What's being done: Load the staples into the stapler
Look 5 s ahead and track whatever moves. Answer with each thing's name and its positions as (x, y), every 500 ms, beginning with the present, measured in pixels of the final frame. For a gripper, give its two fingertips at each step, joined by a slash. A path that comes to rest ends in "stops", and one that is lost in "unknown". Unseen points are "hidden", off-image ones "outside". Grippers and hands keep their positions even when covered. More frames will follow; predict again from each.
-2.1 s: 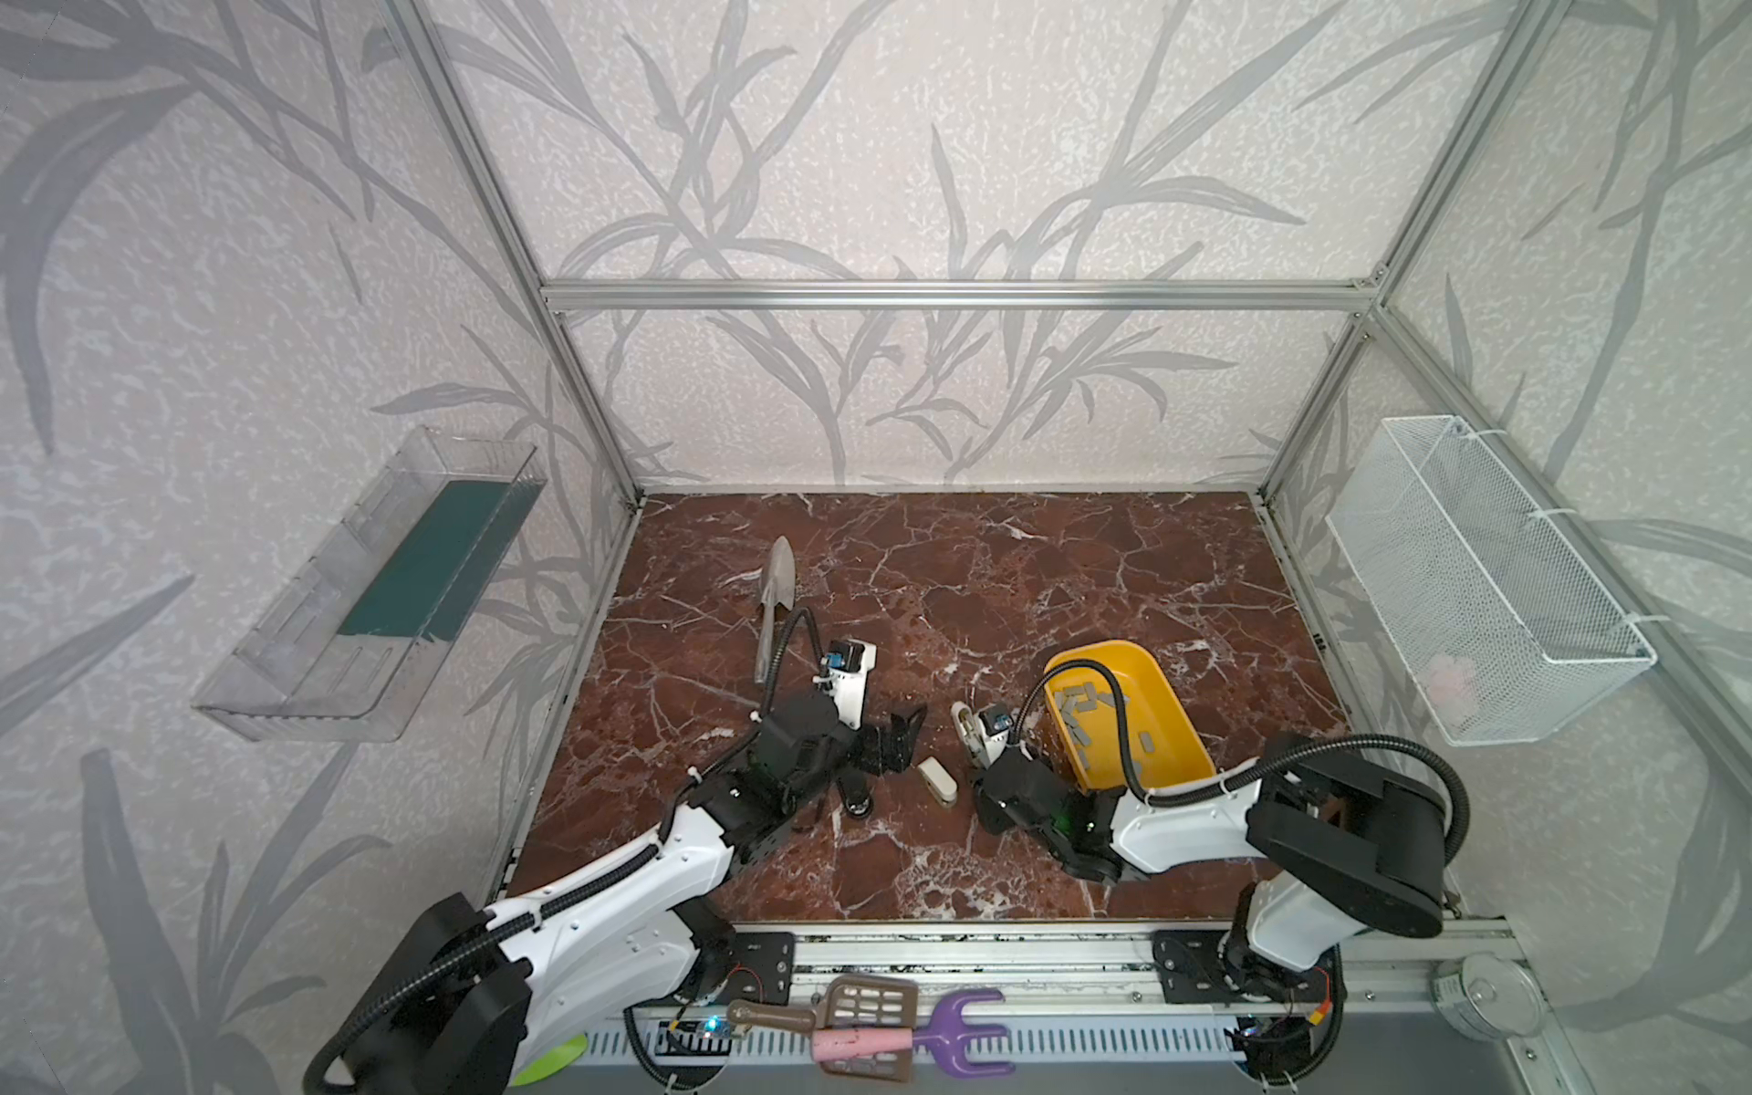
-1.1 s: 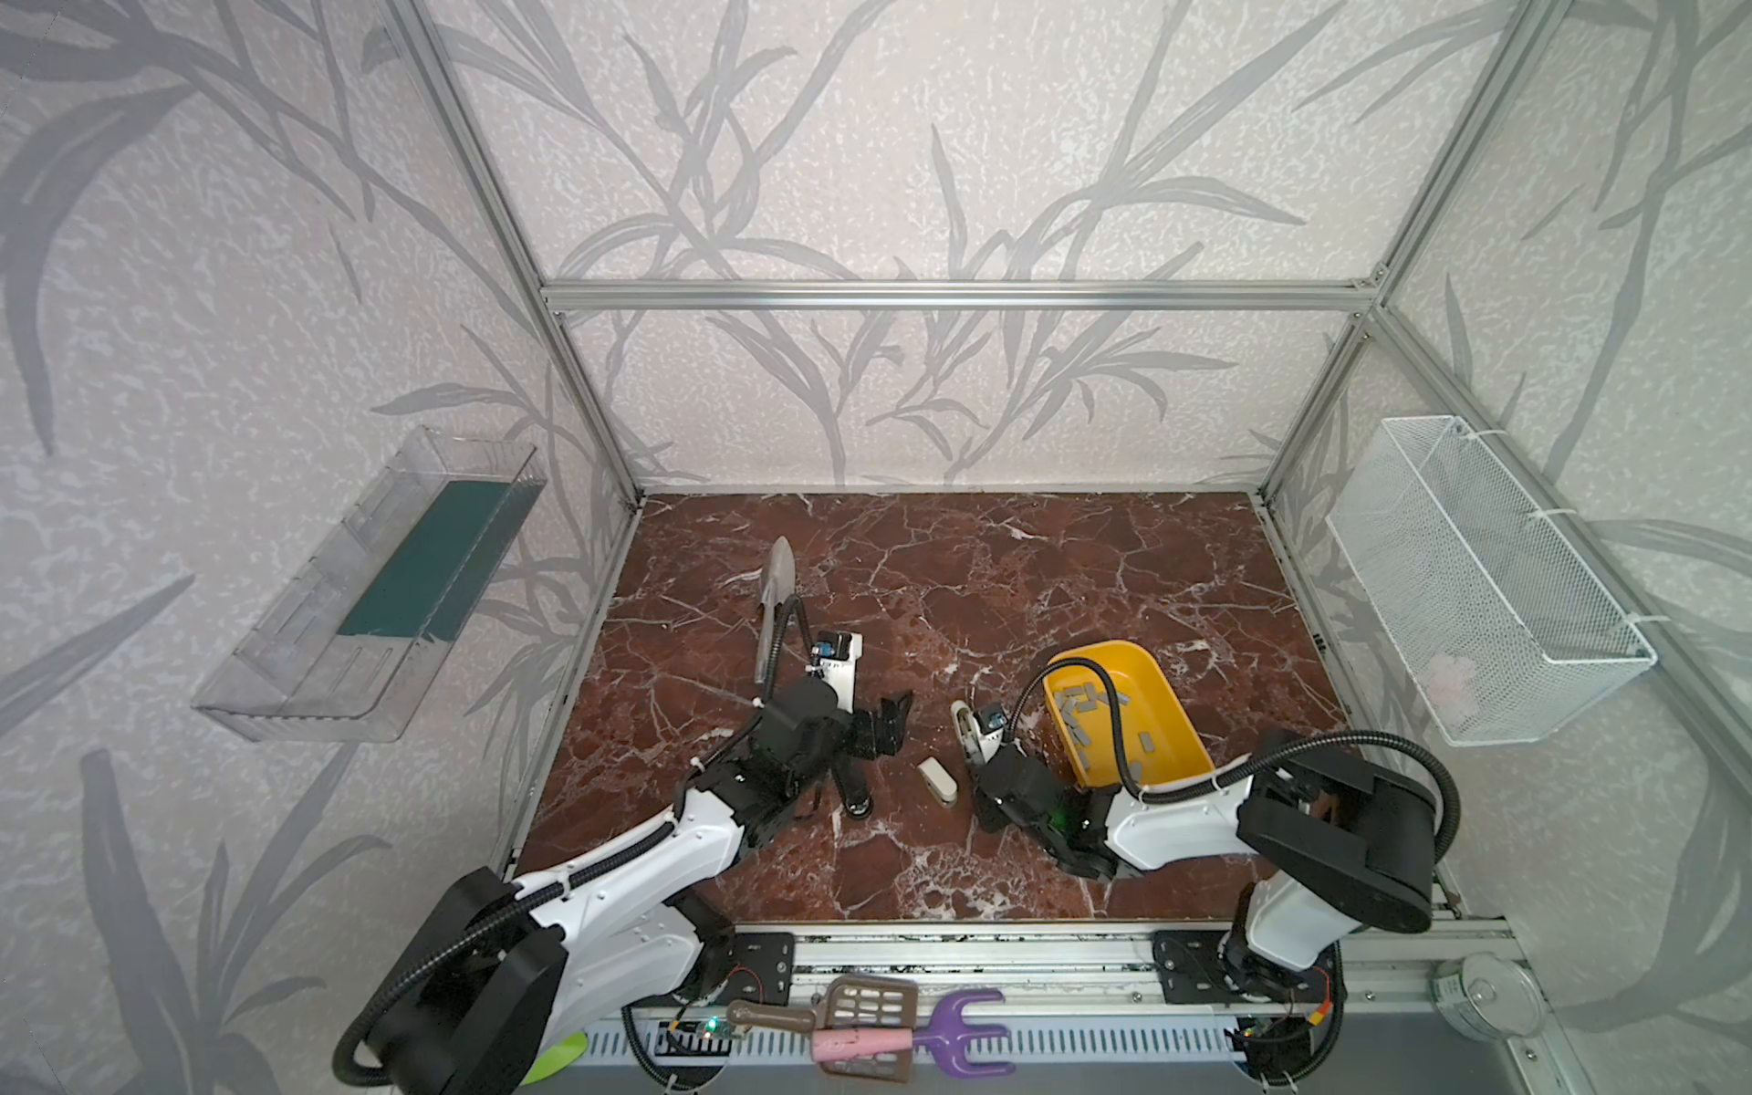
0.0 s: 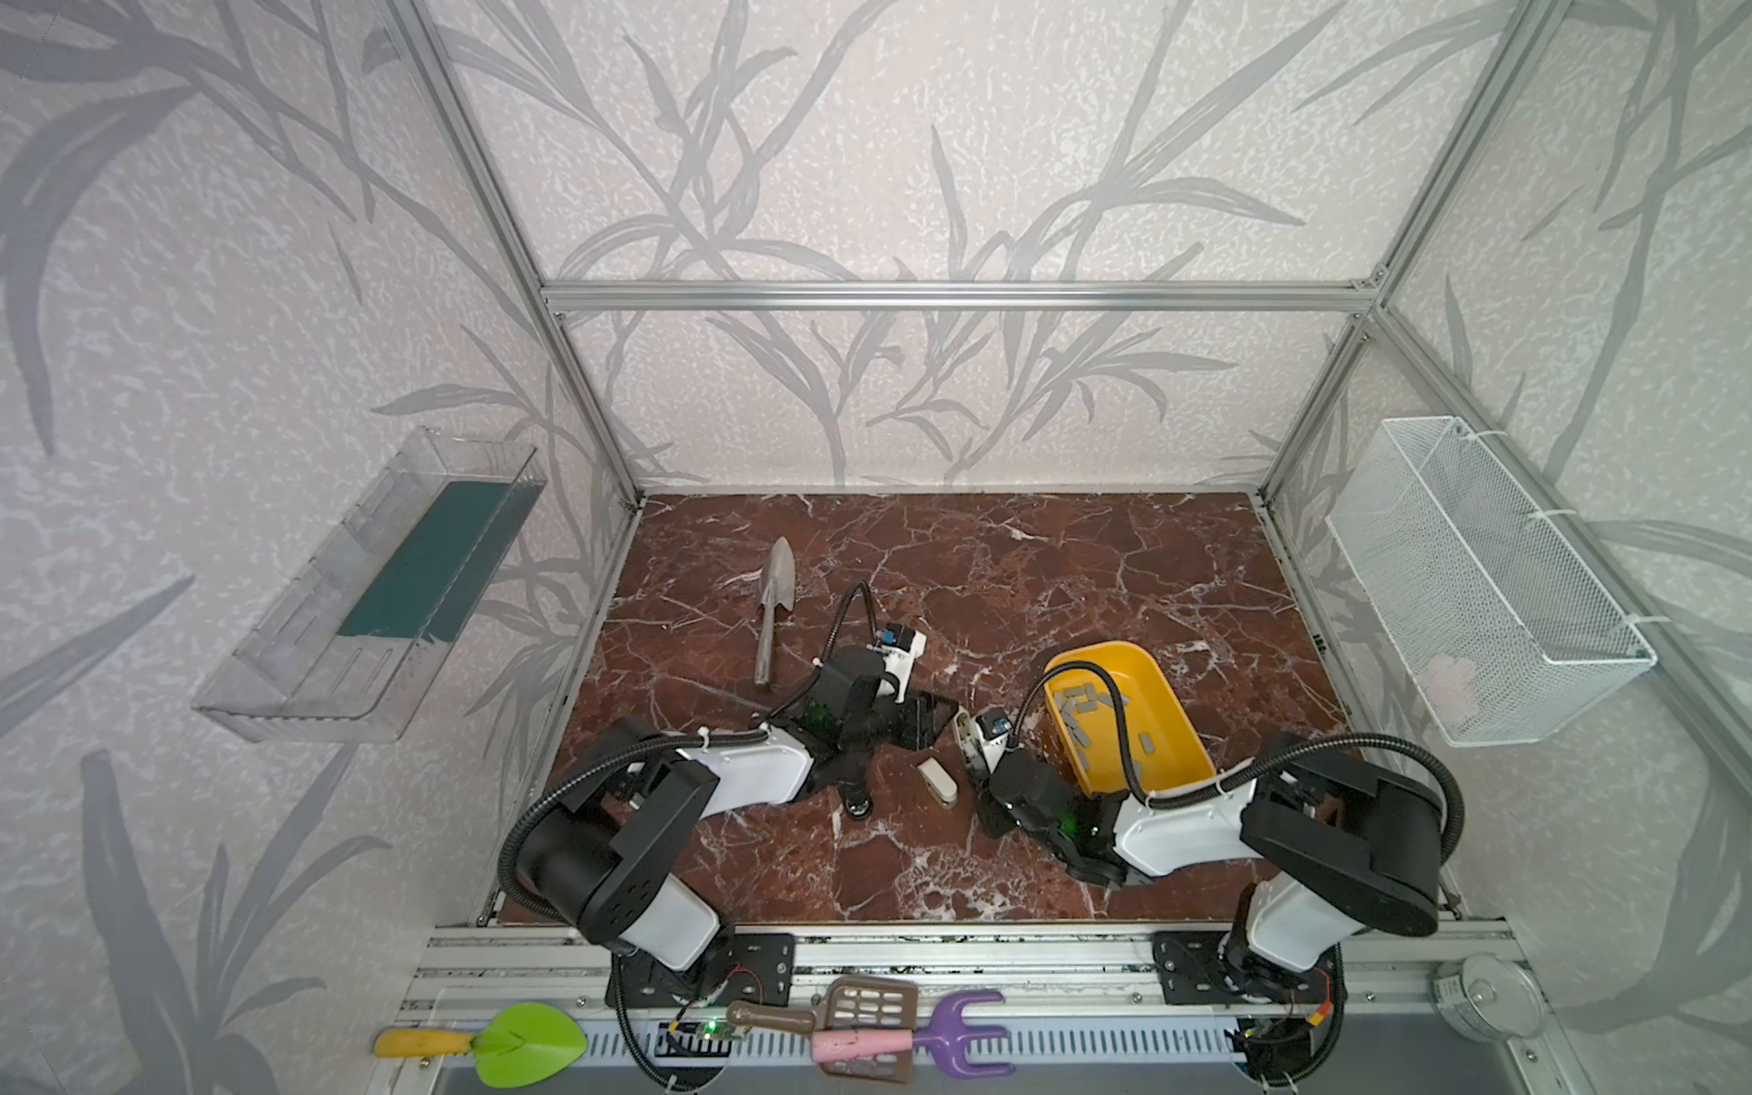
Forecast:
robot's left gripper: (933, 699)/(959, 707) (958, 719)/(977, 730) (973, 742)/(987, 754) (968, 744)/(981, 756) stops

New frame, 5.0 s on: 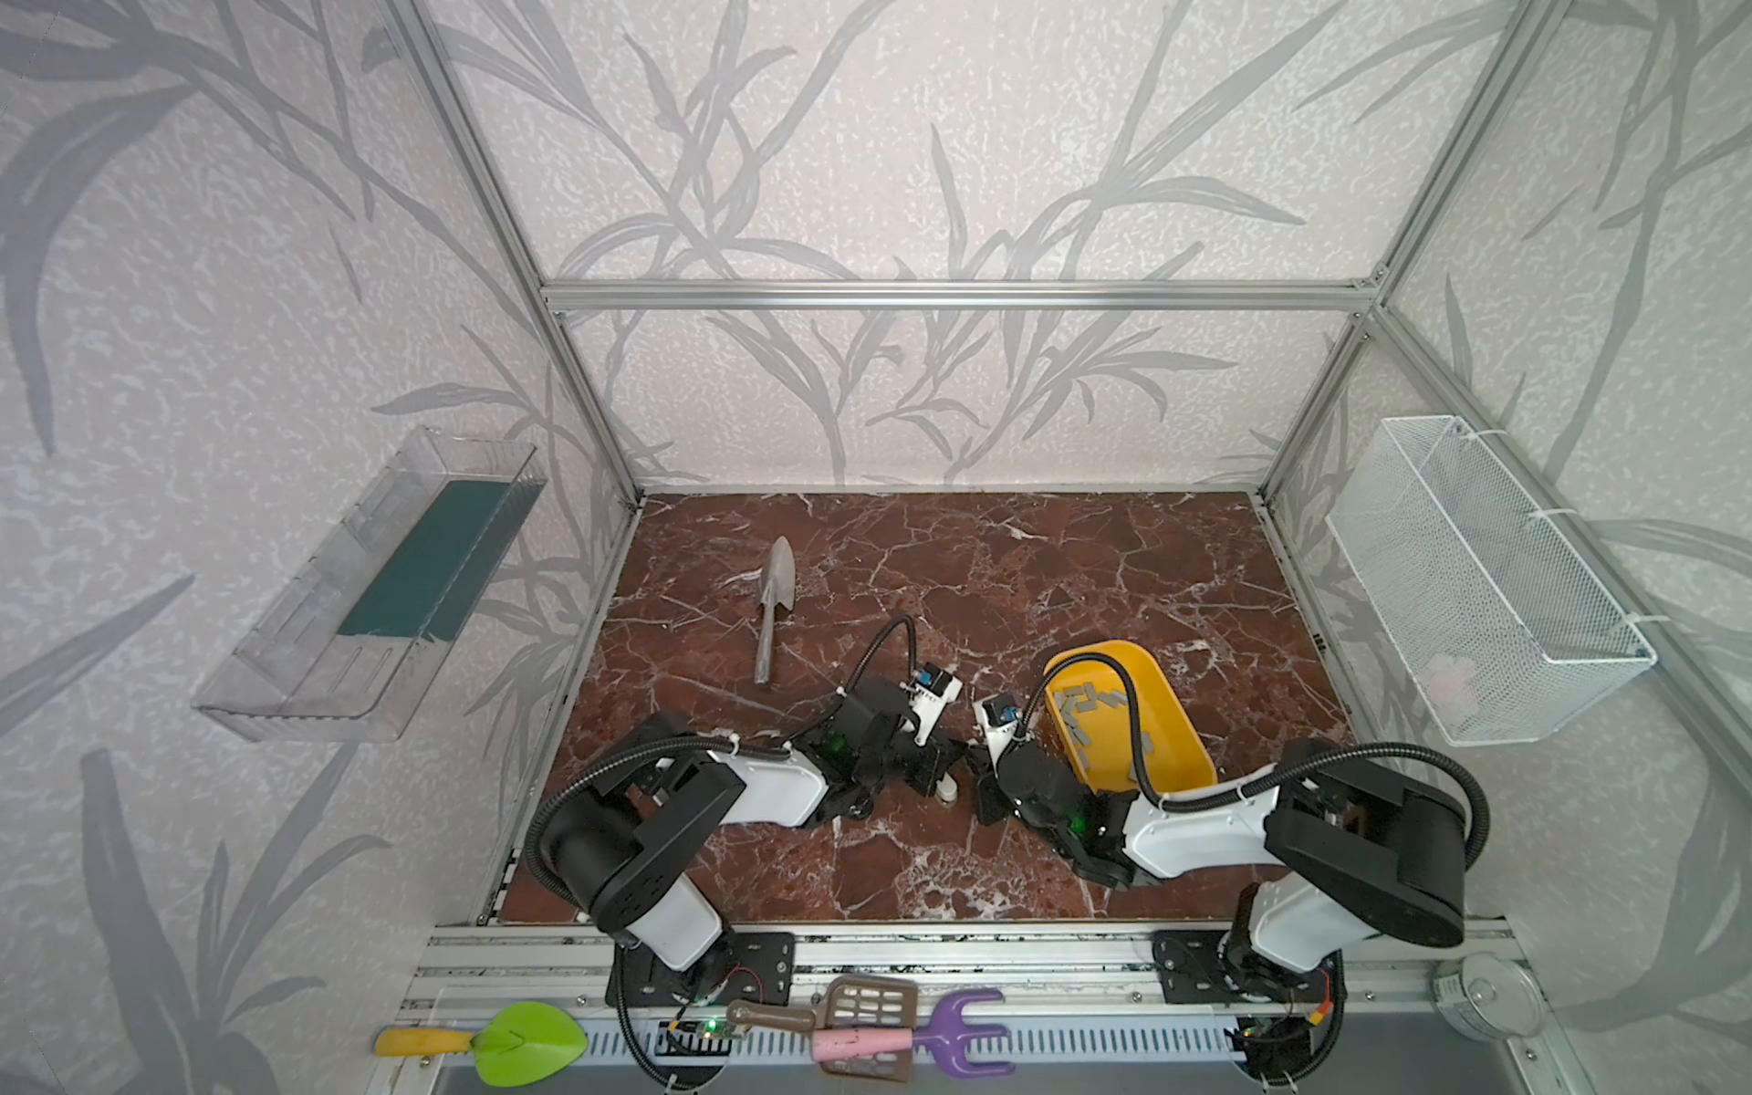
yellow tray of staples: (1128, 734) (1128, 734) (1128, 734) (1128, 734) (1128, 734) (1118, 732) (1098, 730) (1079, 725) stops
robot's left gripper: (964, 746)/(969, 750) (960, 740)/(964, 743) (958, 741)/(963, 744) (938, 694)/(945, 698) (789, 681)/(841, 680) (765, 710)/(824, 704) (760, 709)/(822, 702) (758, 703)/(825, 695) (702, 659)/(779, 641) (659, 664)/(727, 645) (669, 649)/(737, 633)
robot's right gripper: (965, 757)/(969, 755) (961, 752)/(965, 751) (957, 748)/(962, 746) (953, 722)/(965, 716) (1159, 665)/(1198, 675) (1151, 714)/(1194, 726) (1129, 713)/(1167, 724) (1092, 710)/(1129, 718) (1180, 622)/(1242, 642) (1162, 650)/(1224, 657) (1149, 626)/(1211, 629)

